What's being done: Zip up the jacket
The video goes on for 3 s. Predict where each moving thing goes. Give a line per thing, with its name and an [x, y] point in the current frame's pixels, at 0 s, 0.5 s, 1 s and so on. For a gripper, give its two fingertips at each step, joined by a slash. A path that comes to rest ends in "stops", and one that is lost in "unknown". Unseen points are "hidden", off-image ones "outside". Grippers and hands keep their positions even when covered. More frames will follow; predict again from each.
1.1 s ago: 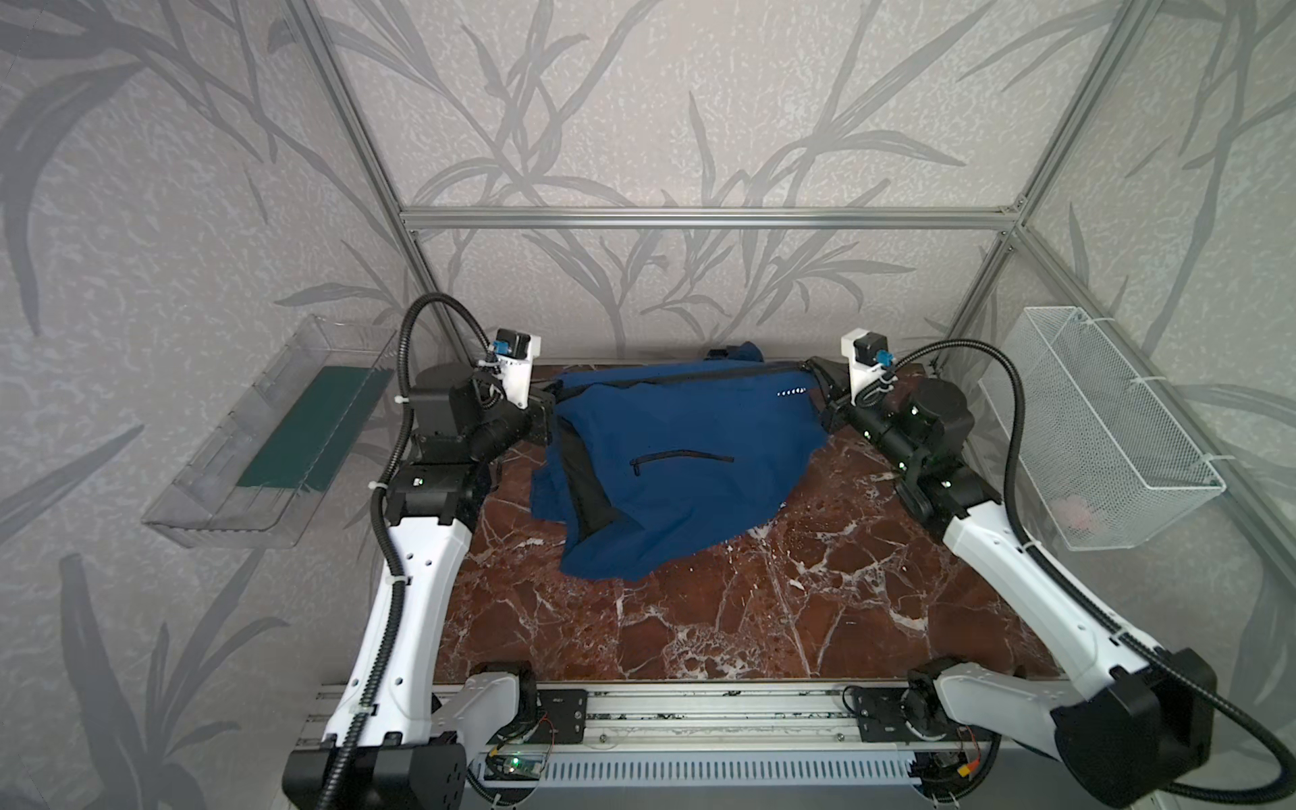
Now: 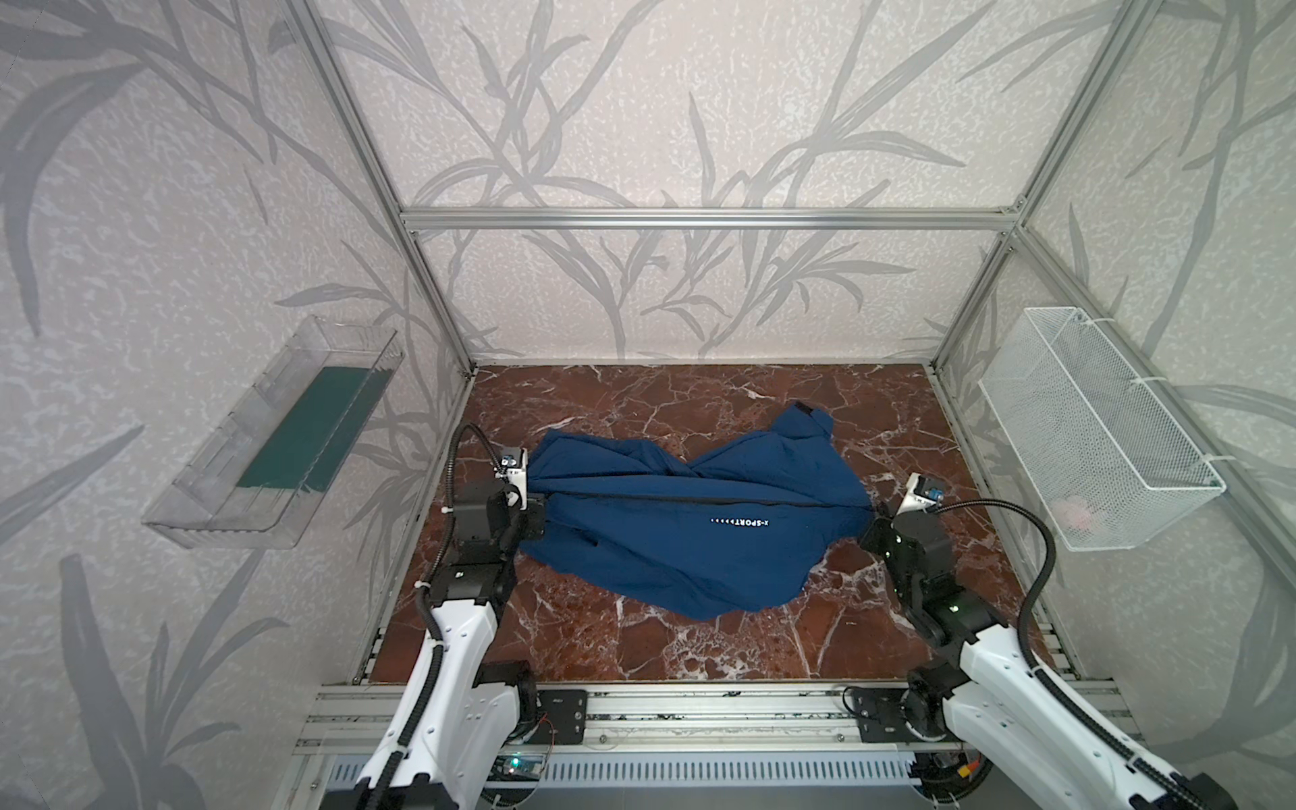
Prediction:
left gripper: [547, 496]/[545, 500] [545, 493]/[541, 485] [543, 490]/[537, 470] [547, 458]/[539, 437] [557, 485]/[548, 463] [565, 504]/[555, 482] [565, 494]/[557, 474]
right gripper: [869, 512]/[875, 506] [856, 497]/[862, 483] [842, 482]/[848, 460] [830, 474]/[836, 454] [831, 497]/[836, 475] [831, 514]/[835, 490] [826, 502]/[830, 480]

